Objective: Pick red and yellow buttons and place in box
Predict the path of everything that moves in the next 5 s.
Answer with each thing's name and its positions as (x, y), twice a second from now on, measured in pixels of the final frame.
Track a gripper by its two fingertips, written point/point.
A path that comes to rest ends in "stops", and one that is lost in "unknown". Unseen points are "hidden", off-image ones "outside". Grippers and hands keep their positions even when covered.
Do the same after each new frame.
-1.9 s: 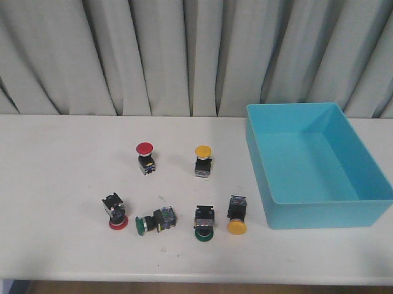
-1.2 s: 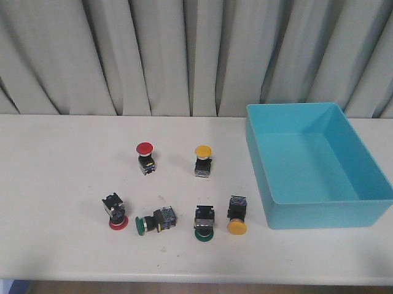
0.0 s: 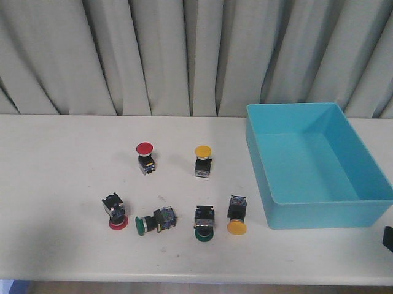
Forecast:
red mushroom push button: (146, 158) (146, 158) (146, 158) (146, 158) (146, 158) (146, 158) (146, 159) (144, 143) (139, 117) (133, 98) (136, 125)
robot's left gripper: outside outside (6, 155)/(39, 171) (91, 147)/(110, 163) (128, 137)/(142, 152) (141, 146)/(152, 160) (146, 157)/(154, 166) (146, 151)/(154, 160) (138, 109)/(150, 116) (131, 85)/(144, 92) (123, 127)/(139, 134)
robot's right gripper: outside outside (387, 214)/outside (387, 214)/outside (387, 214)/outside (387, 214)/outside (387, 219)/outside stops

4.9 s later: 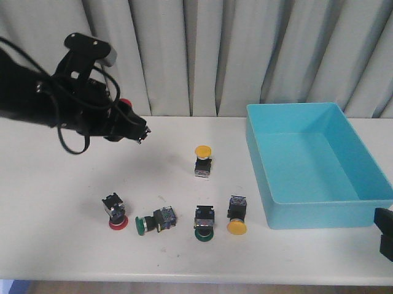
red mushroom push button: (133, 121) (148, 145) (163, 169) (174, 188) (175, 189) (175, 190) (176, 191) (176, 191) (176, 193) (176, 196) (233, 180)
robot's left gripper: (127, 116)/(142, 123) (108, 183)/(125, 186) (144, 186)/(158, 188) (169, 190)/(180, 190) (172, 193)/(182, 193) (173, 194)/(183, 194) (174, 195)/(183, 195) (174, 195)/(183, 195) (174, 199)/(184, 199) (174, 202)/(186, 204) (173, 201)/(187, 204)
robot's right gripper: (387, 220)/outside (387, 220)/outside (387, 220)/outside (385, 219)/outside (316, 233)/(339, 203) (201, 229)/(213, 190) (190, 226)/(202, 187) (175, 231)/(186, 192) (177, 217)/(183, 195) (177, 220)/(183, 198) (209, 208)/(216, 190)

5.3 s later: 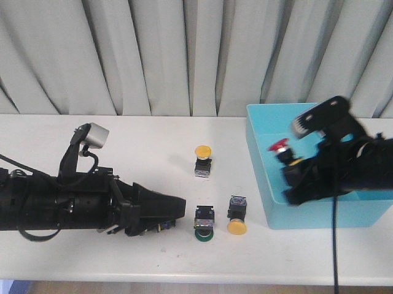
red mushroom push button: (290, 162) (341, 164) (324, 176) (320, 187) (320, 187) (320, 187) (320, 187) hidden hidden hidden hidden
robot's left gripper: (166, 202)/(182, 207) (140, 220)/(156, 238) (137, 214)/(153, 233) (136, 212)/(153, 231) (136, 212)/(153, 230) (126, 199)/(144, 218) (154, 161)/(172, 179) (194, 159)/(212, 172) (197, 152)/(216, 161) (203, 158)/(219, 163) (204, 158)/(216, 163)
robot's right gripper: (280, 180)/(291, 172) (337, 176)/(350, 175) (318, 185)/(330, 185) (314, 192)/(331, 191) (307, 140)/(326, 139) (287, 196)/(306, 185) (289, 200)/(308, 189) (287, 194)/(306, 183) (287, 187)/(306, 176) stops

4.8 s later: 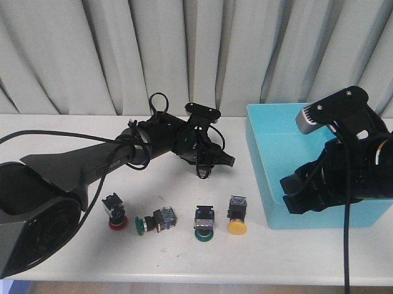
yellow mushroom push button: (203, 161) (194, 146) (172, 99) (141, 139) (133, 200) (169, 209) (190, 210) (193, 211) (192, 210) (191, 209) (191, 215)
robot's left gripper: (205, 157)/(218, 161) (194, 140)/(208, 145) (173, 86)/(189, 92) (147, 112)/(164, 118) (118, 201)/(134, 206) (164, 193)/(177, 198) (189, 205)/(201, 209) (181, 199)/(194, 198) stops
robot's right gripper: (286, 184)/(305, 173) (293, 192)/(312, 180) (294, 194)/(313, 182) (294, 194)/(313, 182) (294, 194)/(313, 182) (294, 194)/(313, 182) (271, 200)/(288, 186) (217, 247)/(228, 204) (183, 240)/(192, 200) (184, 227)/(188, 207) (184, 230)/(188, 211)

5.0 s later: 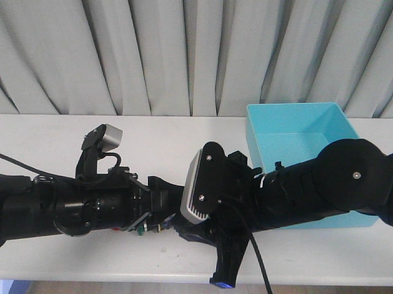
yellow mushroom push button: (191, 216) (200, 223) (316, 149) (302, 161) (293, 171) (289, 175) stops
robot's left gripper: (181, 199)/(195, 199) (178, 198)/(196, 197) (171, 203)/(190, 207) (145, 223)/(159, 246) (144, 223)/(158, 247) (144, 223)/(158, 247) (144, 223)/(158, 247) (144, 223)/(158, 246) (150, 233)/(152, 236) (151, 234)/(151, 234) (146, 222)/(146, 222)
robot's right gripper: (184, 230)/(188, 212) (203, 233)/(207, 215) (307, 164)/(320, 158) (298, 167)/(311, 166) (284, 177)/(296, 176) (284, 149)/(301, 147) (278, 146)/(297, 139) (318, 233)/(338, 224) (330, 237)/(333, 236) stops

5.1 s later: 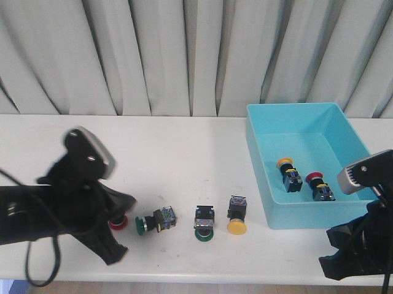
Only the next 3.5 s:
robot's left gripper: (135, 207)/(135, 207) outside outside outside stops
robot's right gripper: (332, 239)/(332, 239) (332, 239)/(332, 239) (332, 239)/(332, 239) (332, 239)/(332, 239) (332, 239)/(332, 239) (332, 239)/(332, 239) outside outside

